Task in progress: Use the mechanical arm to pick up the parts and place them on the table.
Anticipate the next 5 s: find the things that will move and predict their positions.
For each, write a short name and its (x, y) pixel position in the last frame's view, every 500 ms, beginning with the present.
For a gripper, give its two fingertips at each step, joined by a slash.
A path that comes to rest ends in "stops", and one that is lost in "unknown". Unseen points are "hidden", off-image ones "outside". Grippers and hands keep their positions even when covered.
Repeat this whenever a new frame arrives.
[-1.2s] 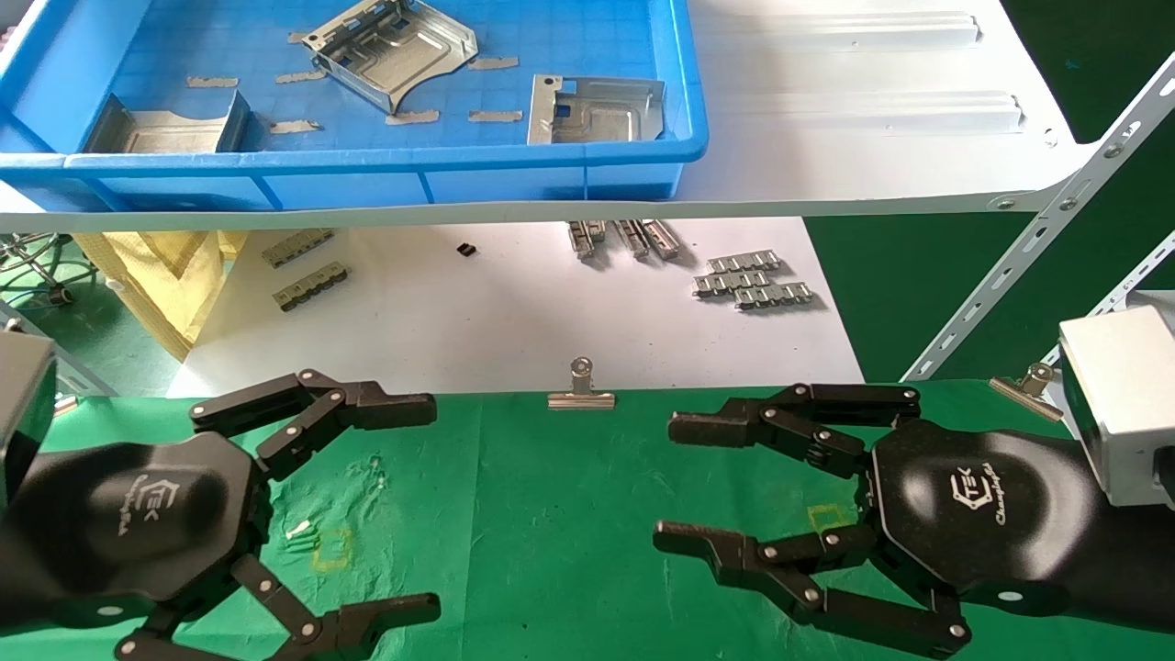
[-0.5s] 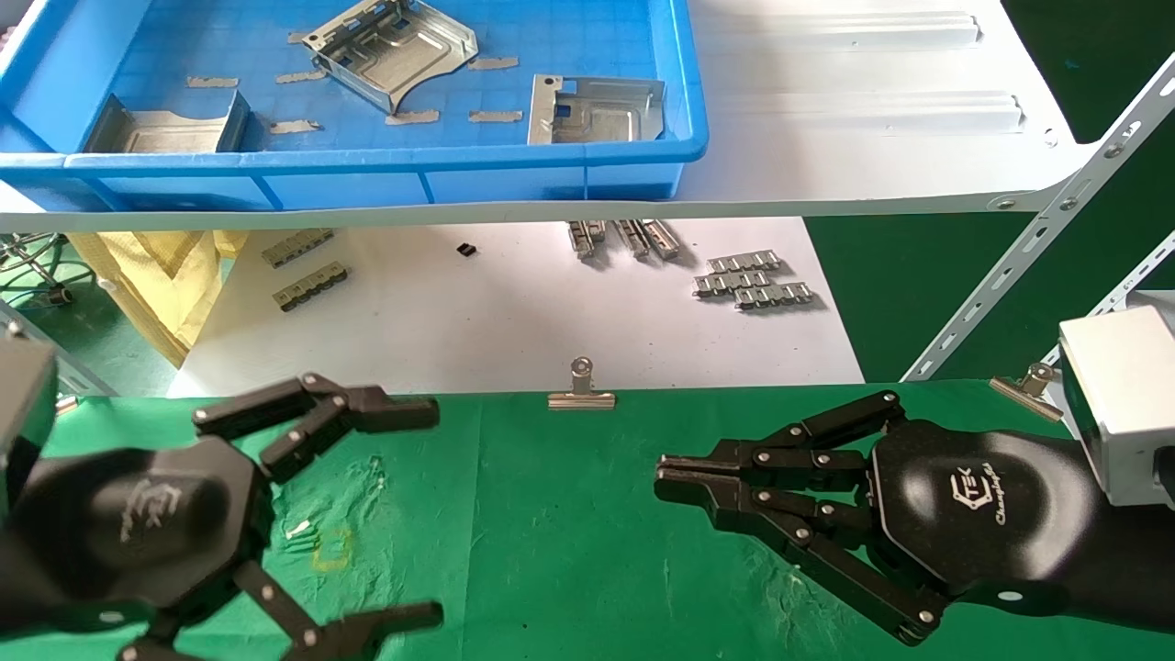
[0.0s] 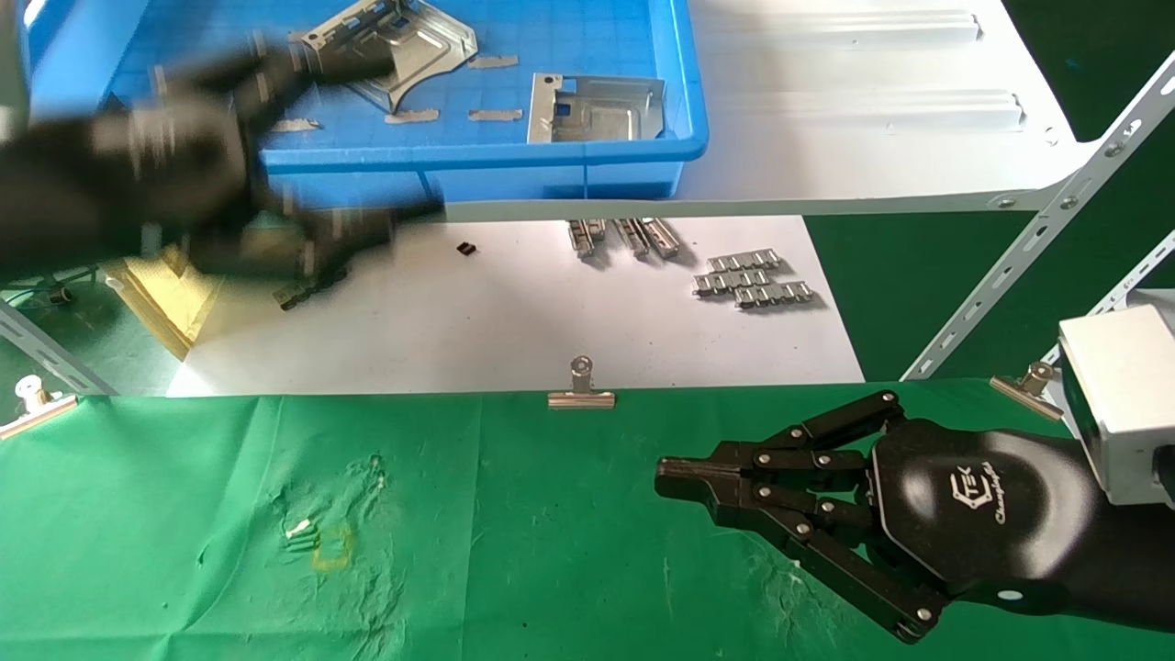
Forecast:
stamped silver metal bracket: (389, 50) (389, 50) (389, 50) (387, 48) (376, 39) (382, 12) (423, 64) (397, 260) (313, 532) (312, 570) (326, 557)
robot's left gripper: (436, 166)/(390, 56) outside (394, 2)/outside (387, 6)/outside outside outside outside (399, 145)/(394, 127) (348, 452)/(348, 437) (340, 506)/(341, 492) (349, 481)/(350, 462)
robot's right gripper: (658, 487)/(659, 478) (658, 487)/(659, 478) (658, 488)/(659, 478) (659, 504)/(661, 462) (669, 547)/(675, 428) (686, 582)/(692, 406) (692, 592)/(698, 400) stops

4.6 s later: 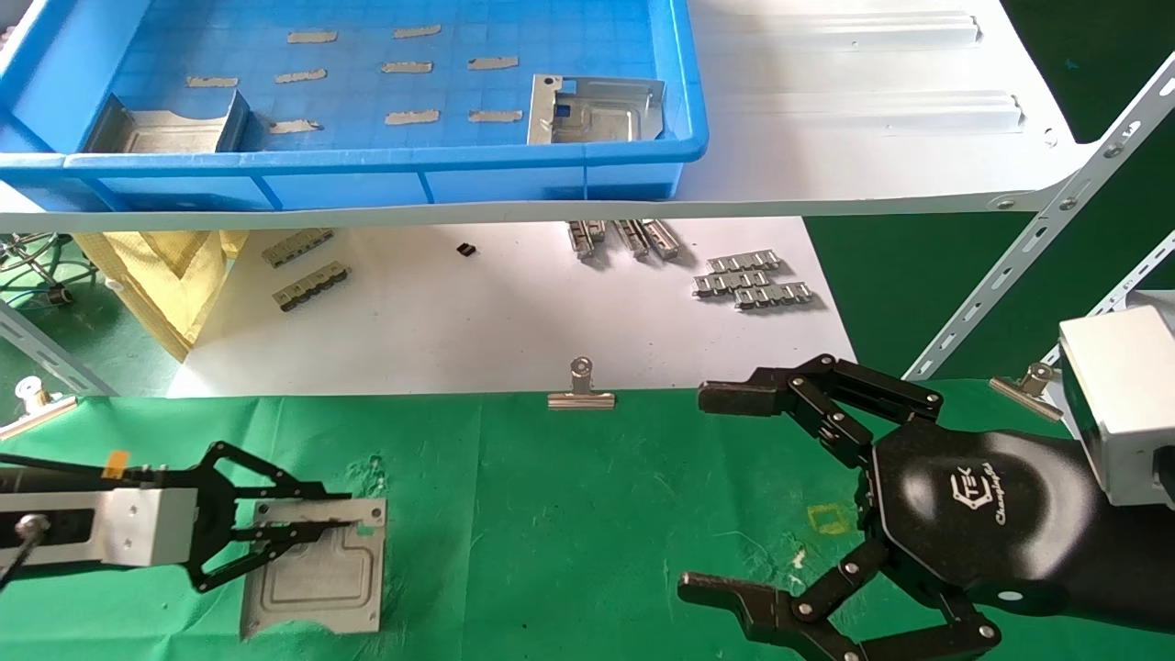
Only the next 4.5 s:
stamped silver metal bracket: (316, 566) (328, 555) (340, 544) stops
robot's left gripper: (343, 502)/(344, 488) (350, 472)/(349, 449) (335, 413)/(317, 362) (334, 420)/(306, 345) (363, 435)/(338, 344) (391, 461)/(372, 353) (414, 511)/(403, 379) (434, 584)/(430, 420) stops

